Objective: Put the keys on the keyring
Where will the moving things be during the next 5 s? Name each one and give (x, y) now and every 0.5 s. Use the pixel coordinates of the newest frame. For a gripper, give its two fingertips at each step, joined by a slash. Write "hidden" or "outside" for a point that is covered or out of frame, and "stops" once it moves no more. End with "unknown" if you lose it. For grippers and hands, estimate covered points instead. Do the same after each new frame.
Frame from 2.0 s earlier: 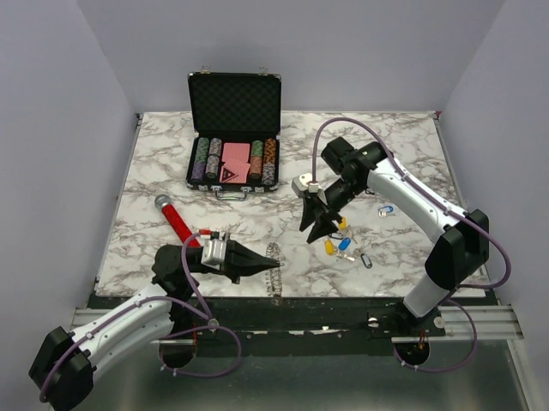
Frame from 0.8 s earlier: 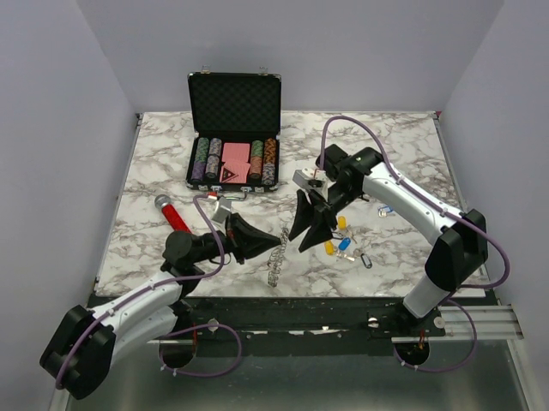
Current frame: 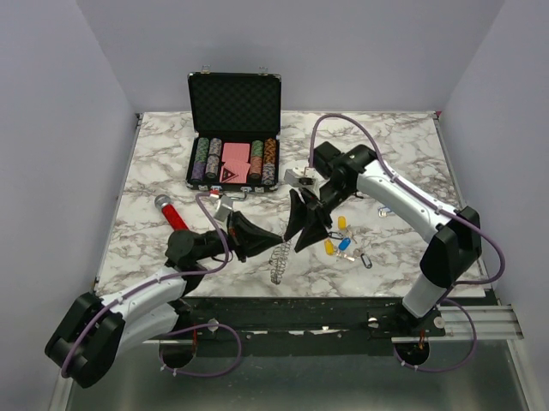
metal key holder with many small rings: (280, 254) (279, 268) (277, 266) (277, 265) (277, 267) (277, 270) (278, 269) (276, 266) (274, 261) (271, 256) (266, 256)
robot's left gripper: (282, 238)/(282, 238) (279, 252)/(279, 252) (280, 253)/(280, 253) (279, 252)/(279, 252) (280, 251)/(280, 251) (280, 252)/(280, 252) (279, 252)/(279, 252) (276, 253)/(276, 253) (275, 255)/(275, 255) (271, 243)/(271, 243) (265, 240)/(265, 240)
robot's right gripper: (295, 250)/(285, 240) (297, 245)/(289, 236) (293, 255)/(284, 246) (291, 259)/(282, 251) (289, 259)/(283, 254) (286, 258)/(283, 255) (283, 256)/(283, 256) (285, 258)/(281, 254) (295, 258)/(287, 250) (331, 215)/(330, 204) (363, 205)/(373, 197)

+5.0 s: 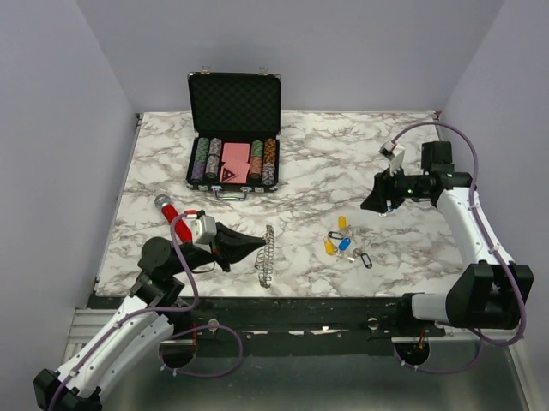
robot's right gripper: (362, 205)/(372, 197) (379, 202)/(391, 199) (381, 204)/(389, 202) (382, 207)/(387, 205) (381, 207)/(385, 206) (381, 208)/(384, 207) (380, 208)/(383, 207) stops

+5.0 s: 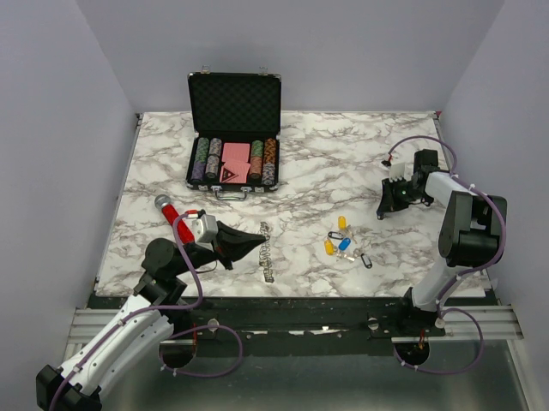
key with blue tag: (382, 213) (382, 213) (381, 213) (380, 214) (380, 214) (379, 214) (379, 213) (378, 214) (374, 216) (377, 210) (370, 207)

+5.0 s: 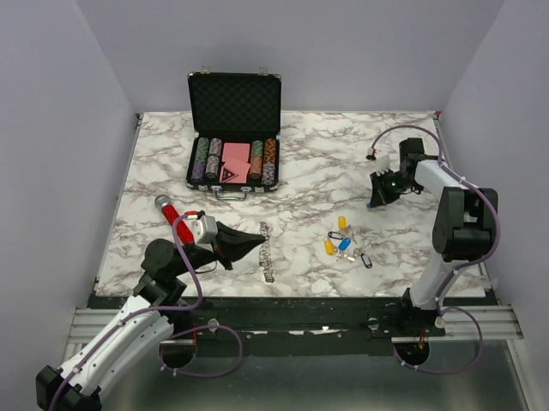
metal key holder with many small rings: (266, 253) (266, 253) (266, 253) (266, 253) (266, 253) (266, 253) (265, 253) (265, 248) (267, 242) (272, 236) (274, 237)
key with blue tag: (370, 207) (362, 209) (358, 211) (357, 211) (356, 212) (355, 212) (351, 212) (346, 196) (341, 177) (311, 208) (299, 227)
robot's left gripper: (265, 237)/(265, 237) (265, 237)/(265, 237) (266, 237)/(266, 237) (266, 237)/(266, 237) (266, 237)/(266, 237) (266, 237)/(266, 237) (266, 238)/(266, 238) (265, 236)/(265, 236) (267, 227)/(267, 227) (273, 221)/(273, 221) (279, 224)/(279, 224)
robot's right gripper: (371, 206)/(371, 206) (361, 210)/(361, 210) (359, 211)/(359, 211) (359, 213)/(359, 213) (357, 214)/(358, 214) (356, 216)/(357, 215) (355, 216)/(355, 216) (349, 172)/(349, 172) (343, 172)/(343, 172) (312, 205)/(312, 205) (300, 225)/(300, 225)

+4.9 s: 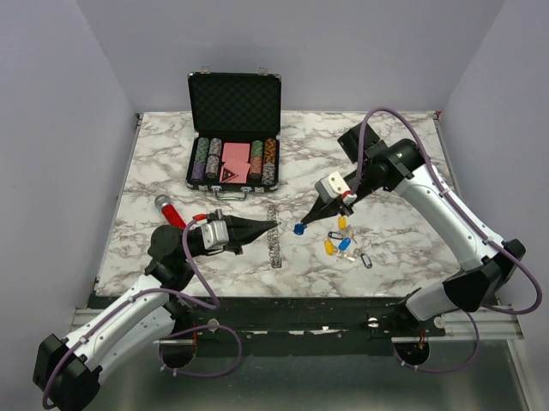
key with blue tag: (300, 228) (293, 226) (287, 225) (284, 225) (280, 224) (279, 225) (278, 225) (278, 225) (278, 225) (277, 228) (280, 229)
robot's right gripper: (302, 223)/(302, 223) (293, 221)/(293, 221) (288, 218)/(288, 218) (284, 220)/(284, 220) (281, 219)/(281, 219) (279, 219)/(279, 219) stops

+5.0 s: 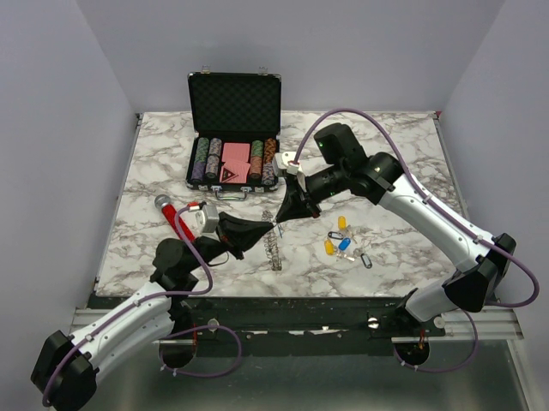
key with blue tag: (280, 229) (281, 230) (283, 230) (284, 230) (280, 235) (276, 234) (274, 232) (269, 229) (272, 234) stops
robot's right gripper: (276, 219)/(276, 219) (276, 221)/(276, 221) (275, 222)/(275, 222) (276, 225)/(276, 225) (277, 228)/(277, 228) (277, 228)/(277, 228) (275, 230)/(275, 228) (279, 228)/(277, 219) (275, 224)/(274, 219) (273, 226)/(272, 222) (272, 230)/(271, 227)

